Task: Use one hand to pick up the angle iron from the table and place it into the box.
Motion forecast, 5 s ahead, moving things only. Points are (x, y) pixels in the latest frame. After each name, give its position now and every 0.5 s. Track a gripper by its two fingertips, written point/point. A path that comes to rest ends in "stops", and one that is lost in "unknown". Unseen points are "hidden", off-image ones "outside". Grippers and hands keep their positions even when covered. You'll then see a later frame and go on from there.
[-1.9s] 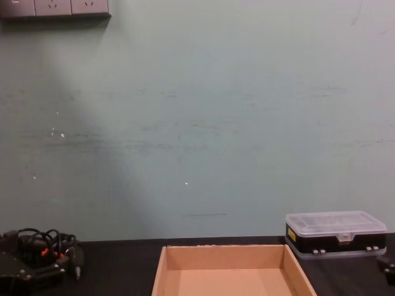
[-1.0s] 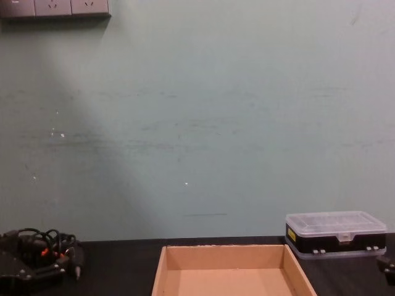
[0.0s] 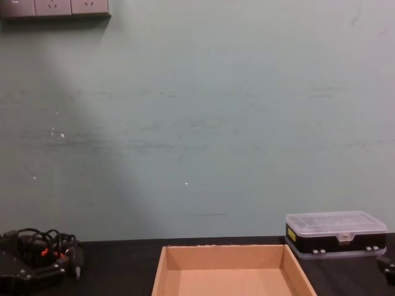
robot's right gripper: (382, 264)/outside (382, 264)/outside (379, 256)/outside outside outside outside outside outside outside outside (297, 269)/(299, 246)

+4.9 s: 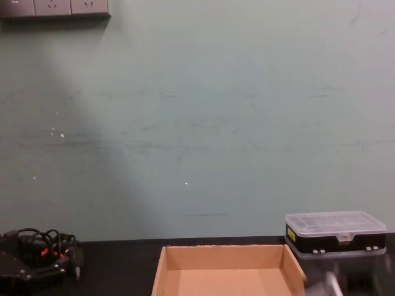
silver angle iron bracket: (323, 294) (265, 192) (228, 221) (220, 254) (223, 278) (226, 285) stops
robot's right gripper: outside/(305, 281) (254, 188)/(263, 177) (210, 214)/(223, 207) (208, 263)/(221, 254) (209, 276)/(222, 266) (211, 281)/(225, 270) (206, 284)/(229, 266) (204, 279)/(232, 257) (212, 241)/(233, 213) outside/(259, 285) outside

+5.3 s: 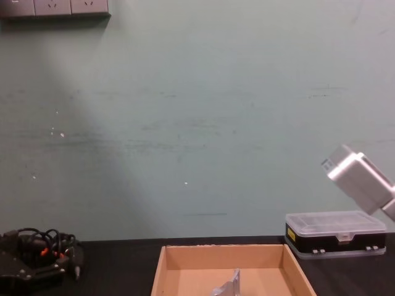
silver angle iron bracket: hidden hidden hidden hidden hidden hidden hidden (231, 236) (249, 214) (257, 237) (259, 259)
robot's right gripper: outside outside outside outside outside outside outside (220, 210)/(229, 200) (242, 202)/(253, 195) (242, 232)/(253, 224) (247, 254)/(258, 245)

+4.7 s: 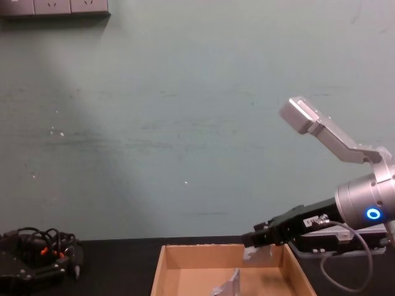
silver angle iron bracket: (259, 248) (259, 266) (260, 276) stops
robot's right gripper: (247, 244)/(257, 235) (245, 260)/(256, 250) (243, 261)/(257, 248) (239, 265)/(262, 244) (239, 253)/(263, 232) (219, 243)/(242, 220) outside/(188, 253) outside outside outside outside

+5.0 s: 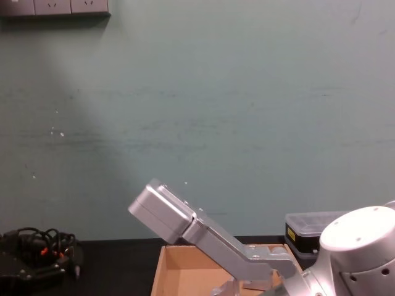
silver slotted angle iron bracket: hidden hidden hidden hidden hidden (172, 273) (222, 271) (273, 269) (272, 277) (271, 286) (270, 294)
robot's right gripper: outside outside outside outside outside (152, 265)/(163, 252) (220, 249)/(228, 238) (253, 267)/(260, 254) (258, 292)/(265, 277) outside/(262, 283) outside/(263, 281)

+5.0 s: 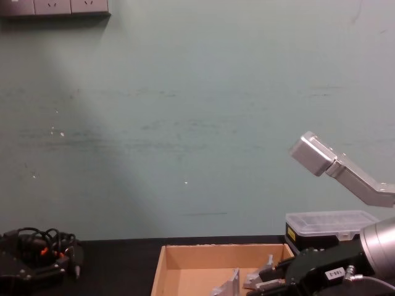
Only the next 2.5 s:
robot's right gripper: outside/(263, 281) outside/(267, 274) (237, 275)/(256, 245) (288, 211)/(307, 189) (322, 231)/(340, 206) (321, 229)/(340, 205)

